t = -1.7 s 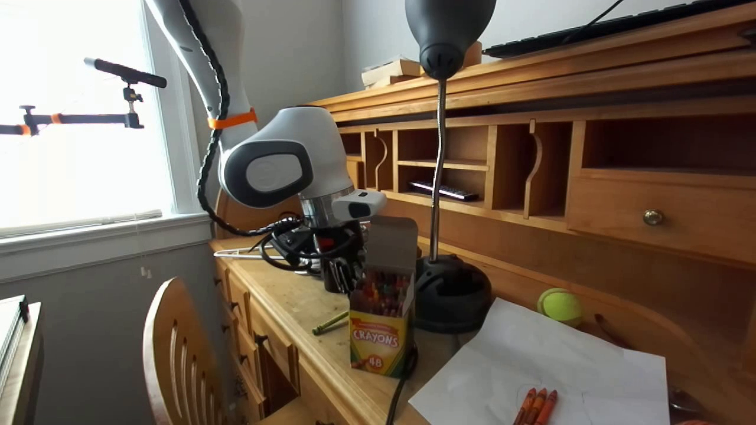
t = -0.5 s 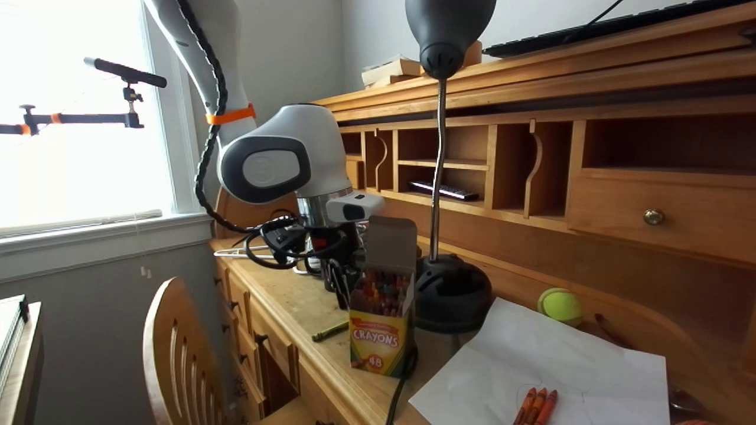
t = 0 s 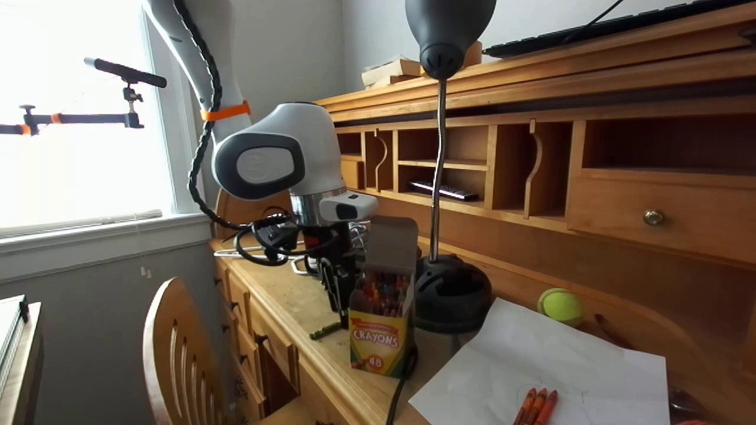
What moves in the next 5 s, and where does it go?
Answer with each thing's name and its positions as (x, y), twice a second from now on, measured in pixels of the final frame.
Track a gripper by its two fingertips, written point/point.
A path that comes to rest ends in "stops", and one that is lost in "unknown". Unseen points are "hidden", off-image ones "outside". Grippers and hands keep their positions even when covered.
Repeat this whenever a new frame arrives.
green crayon: (332, 328) (329, 324) (327, 322) (328, 324) (329, 325) (327, 314) (317, 295) (318, 277) (323, 260) (327, 244) (320, 243)
gripper: (348, 325)/(338, 312) (348, 330)/(334, 312) (348, 327)/(338, 316) (355, 329)/(344, 317) (353, 322)/(351, 320) (351, 313)/(349, 311) (339, 290)/(336, 289) (350, 268)/(348, 267) (356, 255)/(355, 254) (349, 238)/(348, 237) (337, 239)/(337, 238)

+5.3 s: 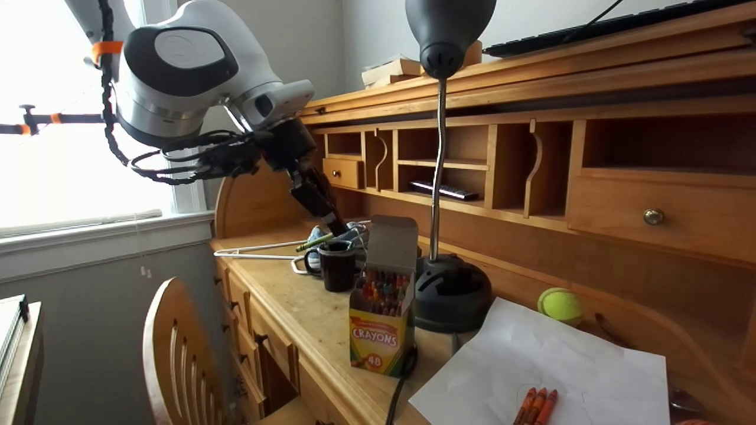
green crayon: (317, 242) (334, 222) (340, 219) (333, 234) (325, 251) (319, 268) (331, 263) (359, 266) (375, 275) (383, 286) (384, 292)
gripper: (340, 236)/(341, 235) (356, 216)/(357, 215) (363, 211)/(366, 209) (359, 230)/(363, 227) (344, 260)/(351, 256) (339, 265)/(345, 261) (352, 255)/(358, 252) (390, 252)/(393, 250) (408, 267)/(409, 265) (408, 279)/(410, 276) (404, 285)/(406, 282)

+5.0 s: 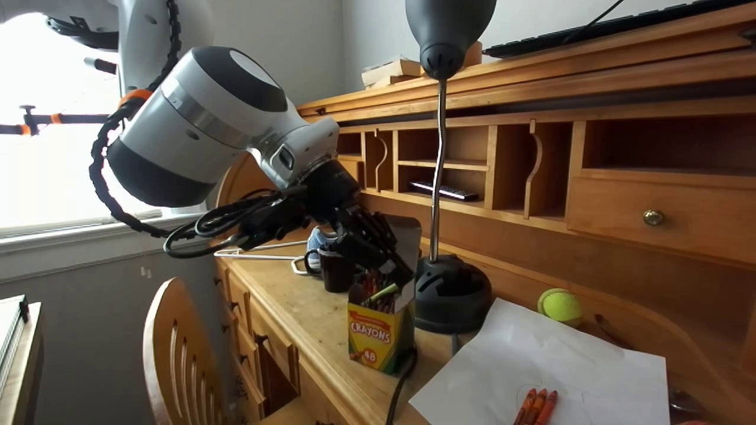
green crayon: (384, 292) (380, 285) (373, 281) (368, 281) (361, 276) (358, 276) (356, 279) (356, 277) (356, 274) stops
yellow and green crayon box: (383, 314) (384, 310) (382, 306) (377, 305) (373, 301) (370, 301) (368, 302) (367, 300) (367, 298) stops
gripper: (404, 285)/(406, 282) (402, 278)/(404, 276) (390, 275)/(392, 273) (384, 274)/(386, 272) (377, 267)/(379, 265) (373, 266)/(375, 264) (371, 269)/(372, 267) (369, 272)/(372, 270) (361, 281)/(371, 273) (350, 269)/(371, 255) (343, 257)/(360, 242)

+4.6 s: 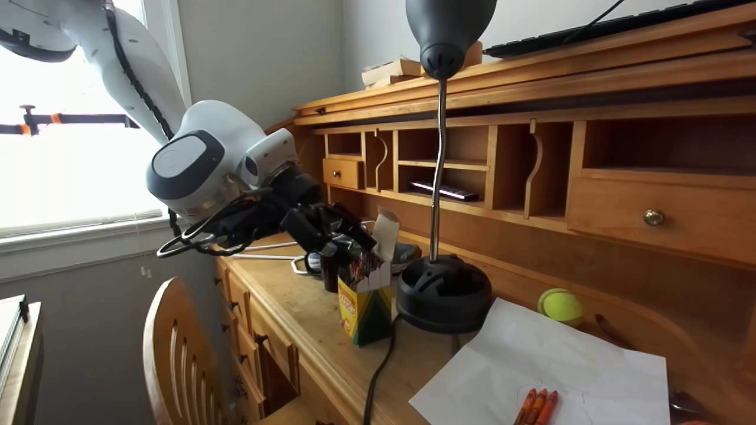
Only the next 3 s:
gripper: (350, 265)/(370, 251) (342, 253)/(357, 237) (331, 241)/(341, 224) (312, 259)/(318, 238) (268, 288)/(279, 263) (249, 277)/(264, 257) (219, 208)/(238, 209)

